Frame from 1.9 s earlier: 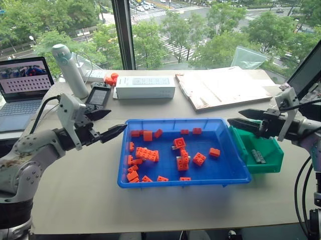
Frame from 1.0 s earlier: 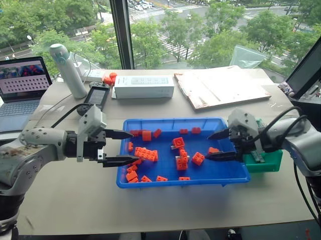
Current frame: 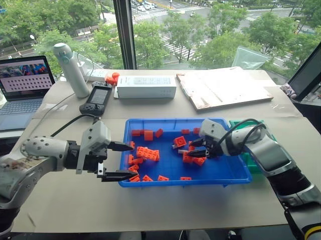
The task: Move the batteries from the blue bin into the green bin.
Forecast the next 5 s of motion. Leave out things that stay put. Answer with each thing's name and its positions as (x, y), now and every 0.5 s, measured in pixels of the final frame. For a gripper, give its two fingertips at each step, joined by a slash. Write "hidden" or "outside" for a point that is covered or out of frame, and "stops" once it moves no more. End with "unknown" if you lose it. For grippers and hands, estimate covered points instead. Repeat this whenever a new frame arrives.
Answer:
gray battery: (184, 151) (184, 144) (184, 143) (184, 143) (228, 131) hidden hidden hidden hidden hidden hidden
square orange brick: (180, 142) (178, 140) (177, 140) (177, 140) (177, 140) (177, 140) (177, 140) (178, 139) (181, 134) (197, 142) (197, 142)
square orange brick: (188, 157) (208, 146) hidden hidden (212, 143) (210, 143) hidden hidden hidden (211, 143) hidden
square orange brick: (192, 147) (211, 138) hidden hidden (215, 136) (213, 136) hidden hidden hidden (215, 134) hidden
square orange brick: (199, 159) (210, 160) stops
left gripper: (134, 148)/(138, 174) (135, 147)/(139, 172) (135, 148)/(139, 173) (135, 150)/(139, 175) (145, 142)/(147, 168) (151, 140)/(153, 165) (150, 143)/(152, 169) (134, 145)/(139, 170) (137, 145)/(141, 171) (142, 144)/(145, 169) (140, 144)/(143, 169)
right gripper: (190, 144)/(186, 154) (207, 129)/(199, 146) (197, 131)/(191, 145) (187, 138)/(181, 146) (227, 127)/(219, 135) (257, 116)/(243, 129) (173, 127)/(163, 144) (177, 130)/(166, 140) (183, 128)/(174, 135) (205, 127)/(192, 138) (181, 134)/(173, 147)

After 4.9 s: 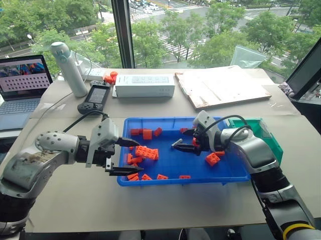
gray battery: (176, 144) (176, 144) (173, 145) (172, 146) (172, 146) (210, 128) (239, 130) (245, 151) (246, 155) (246, 155) hidden
square orange brick: hidden hidden hidden hidden hidden (218, 145) (216, 144) (213, 143) hidden (209, 141) hidden
long orange brick: (145, 154) (145, 154) (145, 154) (145, 154) (145, 154) (145, 154) (145, 154) (145, 154) (144, 153) (143, 151) (158, 144)
small orange brick: (155, 155) (155, 155) (155, 155) (155, 155) (155, 155) (155, 155) (155, 155) (155, 155) (153, 155) (152, 154) (166, 148)
left gripper: (140, 144)/(143, 169) (136, 143)/(141, 169) (136, 142)/(141, 167) (135, 142)/(140, 167) (135, 143)/(140, 168) (141, 131)/(147, 155) (136, 126)/(143, 149) (121, 132)/(129, 152) (105, 144)/(112, 166) (105, 146)/(112, 169) (110, 144)/(116, 167)
right gripper: (182, 133)/(173, 146) (180, 138)/(174, 149) (185, 138)/(180, 144) (178, 139)/(174, 146) (172, 141)/(168, 147) (211, 125)/(207, 130) (223, 115)/(217, 123) (199, 116)/(193, 131) (161, 139)/(157, 154) (151, 148)/(146, 160) (166, 141)/(159, 152)

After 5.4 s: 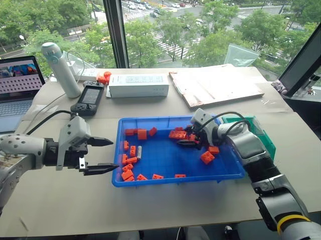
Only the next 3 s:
gray battery: (139, 152) (139, 152) (139, 152) (137, 152) (145, 150) (192, 137) (239, 125)
left gripper: (114, 143)/(119, 166) (112, 144)/(118, 167) (104, 148)/(110, 171) (99, 150)/(105, 173) (104, 147)/(110, 171) (121, 142)/(126, 165) (137, 137)/(142, 158)
right gripper: (184, 130)/(176, 143) (152, 139)/(148, 159) (145, 146)/(141, 165) (138, 145)/(133, 163) (145, 141)/(139, 156) (192, 131)/(184, 143) (240, 121)/(230, 129)

